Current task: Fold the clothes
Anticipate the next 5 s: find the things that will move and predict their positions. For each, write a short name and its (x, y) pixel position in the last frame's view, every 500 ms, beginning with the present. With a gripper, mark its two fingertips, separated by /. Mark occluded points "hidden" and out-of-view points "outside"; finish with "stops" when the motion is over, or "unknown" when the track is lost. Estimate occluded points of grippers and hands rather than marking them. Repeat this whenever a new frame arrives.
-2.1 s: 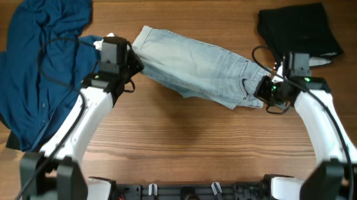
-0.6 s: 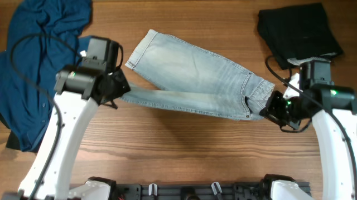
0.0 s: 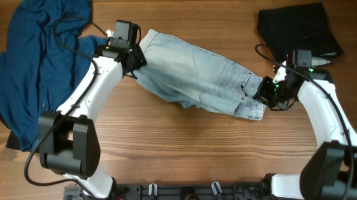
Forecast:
light blue denim shorts: (199, 77) (200, 76) (200, 76) (200, 76) (201, 76) (201, 76) (201, 71) (200, 69) stops
robot's left gripper: (132, 58)/(135, 57) (123, 46)/(148, 36) (124, 51)/(148, 41) (134, 54)/(155, 46) (146, 52)/(162, 48) (154, 53)/(154, 53) (145, 33)/(162, 28) (121, 53)/(143, 42) (89, 58)/(109, 41) stops
robot's right gripper: (256, 96)/(257, 97) (252, 68)/(267, 77) (253, 55)/(276, 62) (252, 58)/(275, 65) (252, 59)/(276, 66) (253, 58)/(276, 65) (253, 58)/(276, 65) (229, 44)/(252, 42) (191, 62)/(207, 54) (193, 63)/(205, 55) (201, 49)/(207, 46)

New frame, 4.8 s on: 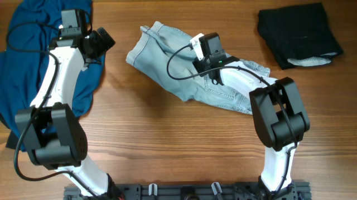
light blue denim shorts: (199, 68) (199, 68) (199, 68) (199, 68) (199, 68) (201, 67) (201, 67) (201, 67) (193, 69) (172, 77) (164, 83)
robot's left gripper: (89, 58)/(109, 41) (92, 58)/(112, 41) (95, 56)/(116, 40) (93, 56)/(114, 41) (93, 60)/(114, 45) (100, 59)/(123, 46) (119, 53)/(144, 50) (128, 57)/(151, 56) (143, 57)/(144, 57) (104, 94)/(105, 93) (96, 103)/(121, 94)
robot's right gripper: (199, 58)/(205, 54) (212, 37)/(222, 34) (192, 41)/(205, 36) (182, 56)/(182, 56) (184, 49)/(185, 48) (203, 34)/(212, 33) (207, 16)/(234, 14) (237, 19)/(266, 23) (237, 25)/(265, 29) (225, 42)/(246, 47) (226, 59)/(248, 64)

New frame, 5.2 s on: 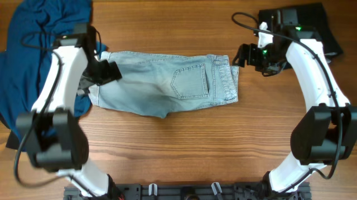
light blue denim shorts: (164, 83) (164, 83) (164, 83) (164, 83) (183, 77) (188, 72) (189, 70) (176, 69) (161, 69) (155, 69) (152, 70)
robot's left gripper: (91, 91)/(117, 80) (92, 79)/(117, 69) (94, 86)/(117, 76) (88, 89)/(111, 78) (90, 90)/(113, 79) (114, 73)/(117, 71) (127, 76)/(127, 76) (130, 77)/(130, 77) (130, 77)/(130, 77) (129, 83)/(129, 82) (108, 74)/(121, 69)
robot's right gripper: (235, 63)/(256, 68) (230, 77)/(251, 81) (223, 81)/(242, 84) (221, 81)/(232, 85) (250, 79)/(250, 80) (256, 62)/(256, 63) (246, 61)/(247, 62) (225, 49)/(225, 49) (154, 54)/(155, 54) (146, 55)/(147, 55) (132, 59)/(152, 53)

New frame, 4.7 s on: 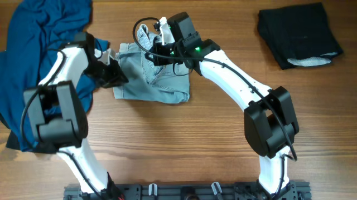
light blue denim shorts: (154, 69) (151, 71) (151, 71) (153, 70) (157, 70) (162, 70) (166, 71) (177, 64) (200, 54) (207, 51) (208, 51)
robot's left gripper: (121, 83)/(127, 80) (97, 73)/(111, 67) (81, 71)/(97, 63) (83, 70)/(99, 62) (86, 69)/(103, 61) (80, 61)/(100, 51) (43, 74)/(61, 54) (48, 73)/(67, 53) (55, 70)/(74, 51) stops
robot's right gripper: (145, 54)/(147, 54) (144, 58)/(162, 54) (170, 82)/(187, 74) (186, 75)/(208, 69) (201, 64)/(225, 60) (216, 42)/(242, 40) (154, 68)/(178, 56) (173, 74)/(195, 65) (201, 59)/(224, 54) (159, 57)/(183, 46) (169, 59)/(191, 50)

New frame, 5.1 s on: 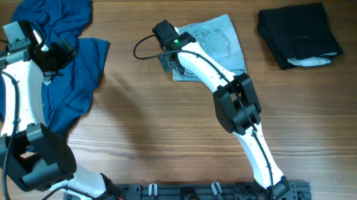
light blue denim shorts: (208, 51) (216, 43) (225, 34) (266, 30) hidden hidden (312, 21) (307, 29) (301, 37) stops
robot's right gripper: (169, 60)/(191, 51) (182, 56)/(184, 56) (209, 27)/(211, 26) outside outside outside (296, 19)/(305, 16) (253, 27)/(265, 23) (269, 11)/(302, 6) (276, 27)/(313, 24) (277, 21)/(314, 19)

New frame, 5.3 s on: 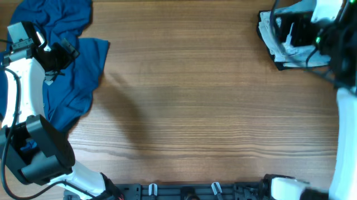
robot's left gripper: (58, 71)/(77, 53) (58, 71)/(77, 53) (58, 71)/(77, 53) (58, 71)/(77, 53) (58, 71)/(77, 53) (58, 71)/(77, 53) (58, 71)/(77, 53) (59, 30)/(92, 21) (88, 75)/(120, 78) (93, 96)/(124, 101) (93, 101)/(124, 106)
robot's right gripper: (273, 19)/(310, 15) (255, 75)/(288, 70) (247, 97)/(278, 92) (245, 106)/(274, 102) stops

